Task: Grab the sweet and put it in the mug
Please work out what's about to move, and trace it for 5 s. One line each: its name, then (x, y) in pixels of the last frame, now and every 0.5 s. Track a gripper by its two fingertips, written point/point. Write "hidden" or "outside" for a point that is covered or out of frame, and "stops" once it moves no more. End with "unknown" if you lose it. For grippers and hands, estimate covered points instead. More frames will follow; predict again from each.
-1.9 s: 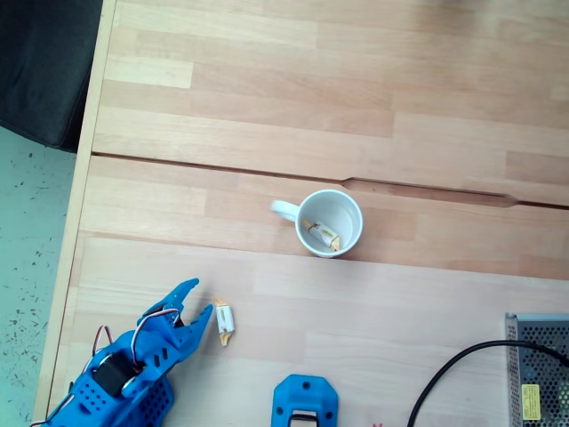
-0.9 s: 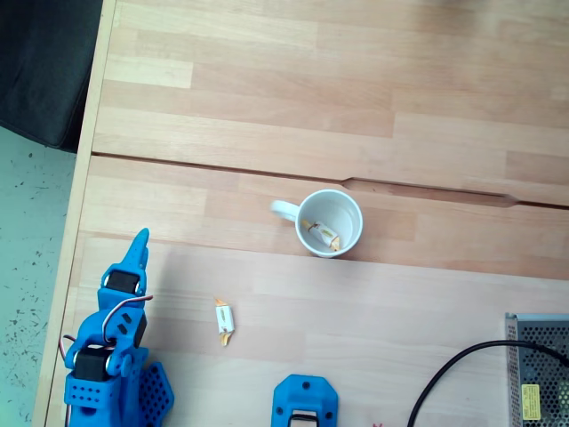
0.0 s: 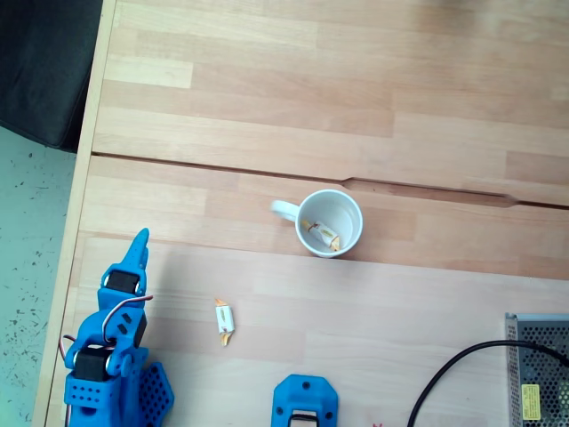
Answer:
gripper: (154, 247)/(147, 234) (154, 247)/(147, 234) (154, 247)/(147, 234) (154, 247)/(147, 234) (154, 247)/(147, 234) (154, 247)/(147, 234) (154, 247)/(147, 234) (154, 247)/(147, 234) (154, 247)/(147, 234) (142, 237)/(132, 226) (139, 251)/(130, 237)

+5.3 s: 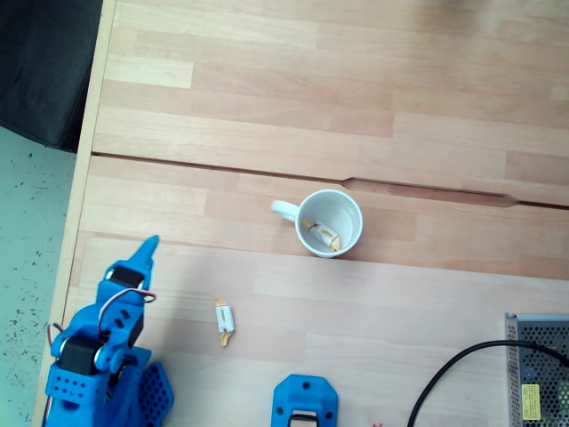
gripper: (158, 258)/(154, 241) (191, 274)/(192, 257) (191, 275)/(196, 260) (189, 290)/(198, 274) (190, 289)/(198, 273) (190, 289)/(198, 273) (190, 289)/(198, 273) (191, 285)/(199, 269) (203, 295)/(214, 280) (207, 283)/(216, 269) (193, 295)/(207, 283)

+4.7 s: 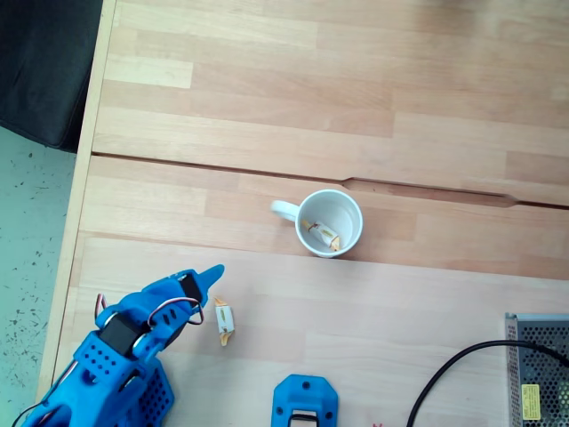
gripper: (206, 279)/(215, 265) (186, 304)/(202, 293) (194, 312)/(211, 302) (206, 321)/(222, 310) (208, 326)/(225, 316) stops

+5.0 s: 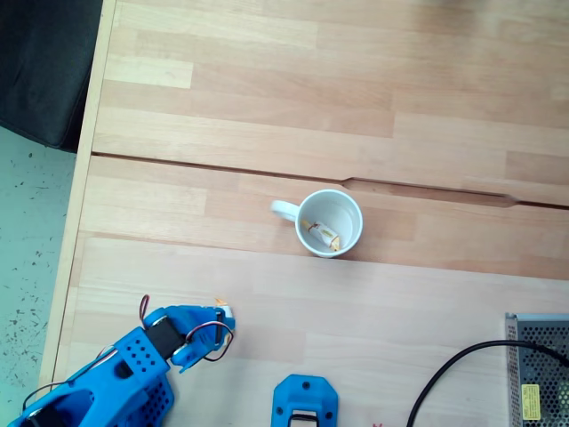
gripper: (211, 325)/(227, 316) (211, 325)/(227, 315) (221, 317)/(238, 308) (215, 328)/(231, 319) (218, 327)/(235, 318) (229, 320)/(245, 312) (225, 323)/(242, 315) (217, 328)/(234, 320) (226, 322)/(242, 314) (227, 322)/(244, 313) (222, 326)/(238, 317)

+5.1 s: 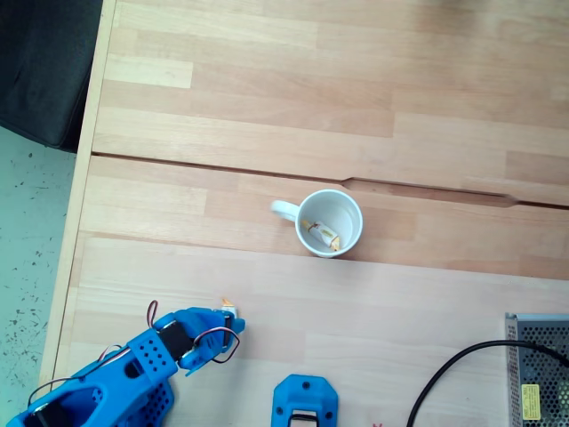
white and gold wrapped sweet: (229, 320) (229, 320) (224, 318) (236, 307) (277, 309) (325, 291) (326, 252) (326, 244) (325, 221) (324, 203) (323, 201)
gripper: (222, 326)/(238, 317) (222, 326)/(235, 319) (221, 326)/(228, 322) (231, 318)/(237, 315) (280, 316)/(287, 314) (333, 305)/(340, 303) (325, 257)/(331, 254) (332, 250)/(339, 247) (349, 239)/(355, 236) (326, 208)/(332, 204) (325, 206)/(331, 202)

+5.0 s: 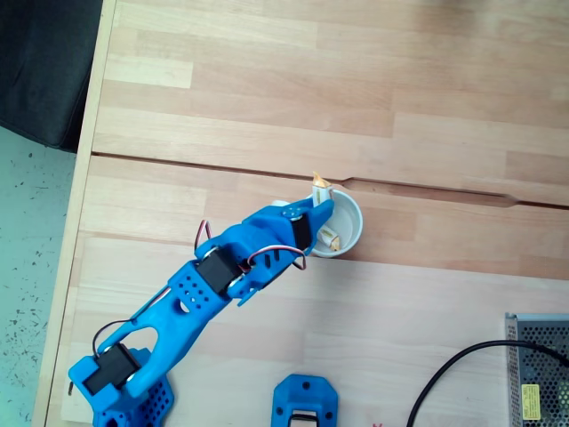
white and gold wrapped sweet: (323, 201) (321, 203) (320, 205) (319, 208) (317, 209) (320, 216) (326, 227) (332, 238) stops
gripper: (325, 206)/(331, 202) (321, 213)/(326, 209) (321, 213)/(326, 209) (321, 213)/(326, 209) (319, 215)/(325, 210) (318, 217)/(324, 212) (319, 233)/(326, 229) (318, 235)/(342, 219) (324, 244)/(351, 229) (321, 283)/(353, 272) (302, 349)/(338, 343)

